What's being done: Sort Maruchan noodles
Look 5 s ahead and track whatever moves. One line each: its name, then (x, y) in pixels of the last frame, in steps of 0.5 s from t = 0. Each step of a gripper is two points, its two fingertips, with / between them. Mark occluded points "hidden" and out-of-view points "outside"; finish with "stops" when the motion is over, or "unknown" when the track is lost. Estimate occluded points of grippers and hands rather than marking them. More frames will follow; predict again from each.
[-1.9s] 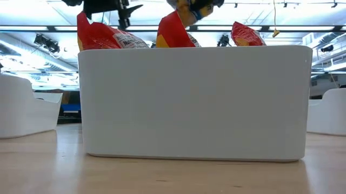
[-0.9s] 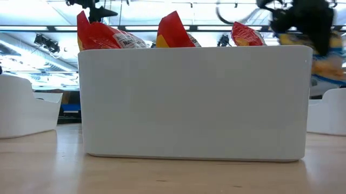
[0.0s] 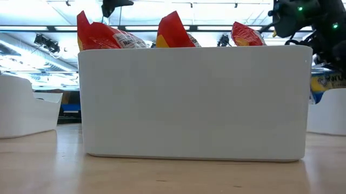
blue and yellow Maruchan noodle packet: hidden hidden hidden hidden hidden hidden hidden hidden (187, 38) (177, 29) (175, 26)
left gripper: (106, 17)/(134, 3) (97, 18)/(124, 6) (94, 14)/(115, 4) (92, 10)/(106, 2) (89, 8)/(99, 2) (90, 7)/(98, 1) (89, 5)/(93, 2) (116, 10)/(138, 3) (154, 18)/(162, 8) (157, 23)/(167, 12) (165, 22)/(177, 11)
right gripper: (344, 79)/(345, 71) (330, 72)/(310, 70) (286, 68)/(282, 67) (242, 64)/(255, 64) (213, 71)/(235, 71) (209, 91)/(226, 91) (209, 78)/(218, 78) (204, 51)/(209, 50) (192, 31)/(196, 28) (183, 22)/(187, 20) (182, 19)/(186, 15)

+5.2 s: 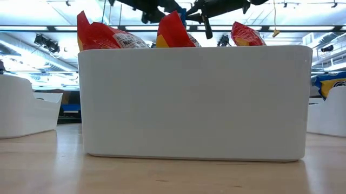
blue and yellow Maruchan noodle packet: (175, 25) (174, 25) (174, 25) (174, 22) (175, 20) (182, 26) (189, 32) (192, 31) (194, 30) (195, 28) (197, 26)
left gripper: (169, 22)/(181, 11) (170, 22)/(183, 10) (172, 23)/(186, 9) (173, 21)/(186, 8) (172, 20)/(185, 9) (172, 27)/(184, 18) (172, 33)/(183, 26) (173, 33)/(182, 26) (173, 32)/(182, 26) stops
right gripper: (182, 18)/(186, 13) (182, 18)/(186, 13) (183, 17)/(187, 13) (181, 14)/(186, 9) (179, 11)/(186, 8) (184, 23)/(190, 19) (189, 36)/(195, 31) (191, 37)/(196, 32) stops

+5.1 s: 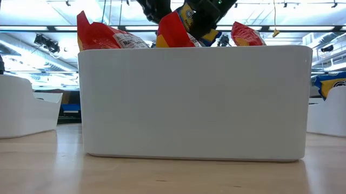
blue and yellow Maruchan noodle packet: (337, 93) (337, 93) (337, 93) (336, 92) (334, 90) (332, 89) (332, 89) (331, 89) (333, 89) (335, 89) (338, 88)
blue and yellow Maruchan noodle packet: (197, 26) (253, 38) (311, 61) (322, 85) (322, 91) hidden hidden hidden hidden hidden hidden
white plastic bin with handle slot: (332, 113) (332, 113) (332, 113) (331, 113) (328, 112) (326, 111) (325, 111) (324, 111) (326, 112) (328, 113) (327, 115)
left gripper: (171, 31)/(180, 25) (141, 32)/(148, 30) (123, 37)/(128, 34) (123, 35)/(128, 33) (122, 29)/(127, 25) (124, 24)/(129, 15) (124, 23)/(129, 15) (125, 23)/(130, 15) (125, 23)/(130, 15) (136, 27)/(142, 19) (164, 37)/(172, 30)
right gripper: (192, 37)/(198, 31) (252, 46)/(258, 39) (317, 62)/(322, 56) (330, 81)/(337, 76) (329, 83)/(337, 78) (328, 82)/(336, 78) (324, 82)/(332, 78) (321, 82)/(329, 79) (321, 84)/(330, 81) (322, 83)/(326, 78) (321, 76)/(315, 68)

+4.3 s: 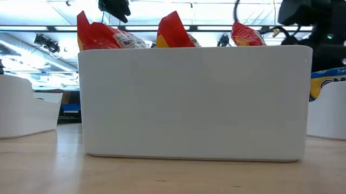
blue and yellow Maruchan noodle packet: (334, 89) (337, 89) (340, 88) (343, 88) (343, 88) (343, 88) (343, 88) (343, 87) (342, 86) hidden (341, 81)
left gripper: (125, 23)/(130, 15) (153, 33)/(160, 26) (181, 43)/(190, 37) (210, 53)/(221, 48) (225, 63)/(237, 58) (241, 73)/(253, 67) (254, 78)/(266, 73) (260, 83)/(273, 78) (266, 88)/(280, 83) (266, 88)/(280, 82) (256, 79)/(269, 74)
right gripper: (322, 86)/(331, 82) (322, 79)/(320, 72) (321, 72)/(309, 61) (320, 65)/(297, 51) (318, 77)/(300, 69) (316, 89)/(303, 86) (316, 89)/(303, 86) (318, 95)/(306, 91) (319, 101)/(310, 96) (328, 101)/(312, 86) (314, 92)/(302, 82)

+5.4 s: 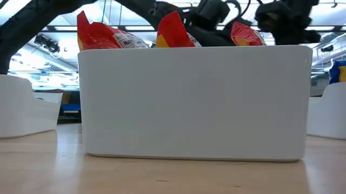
left gripper: (241, 62)/(254, 57) (197, 60)/(211, 56) (170, 82)/(190, 79) (144, 85)/(166, 82) (133, 87)/(155, 84) (130, 88)/(153, 85) (129, 87)/(151, 85) (129, 80)/(149, 77) (131, 76)/(150, 73) stops
right gripper: (289, 64)/(278, 59) (262, 69)/(245, 66) (239, 91)/(220, 89) (230, 103)/(210, 100) (222, 106)/(201, 104) (214, 104)/(195, 101) (207, 101)/(189, 98) (204, 94)/(187, 92) (204, 93)/(189, 91) (203, 91)/(188, 88) (214, 101)/(200, 99)

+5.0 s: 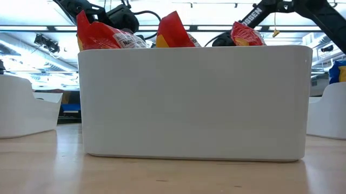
blue and yellow Maruchan noodle packet: hidden hidden hidden hidden hidden hidden (317, 69) (316, 74) (317, 83) (318, 91) (318, 93)
left gripper: (133, 74)/(152, 72) (133, 74)/(152, 72) (133, 74)/(152, 72) (131, 75)/(150, 73) (109, 58)/(129, 54) (111, 47)/(131, 39) (121, 42)/(140, 28) (137, 40)/(163, 26) (152, 27)/(195, 16) (189, 33)/(248, 18) (217, 48)/(281, 30)
right gripper: (214, 101)/(200, 99) (212, 101)/(202, 99) (210, 100)/(203, 99) (211, 101)/(204, 100) (215, 89)/(209, 87) (253, 54)/(247, 52) (303, 57)/(298, 55) (314, 64)/(308, 61) (314, 73)/(309, 69) (322, 96)/(316, 89) (324, 98)/(317, 91)

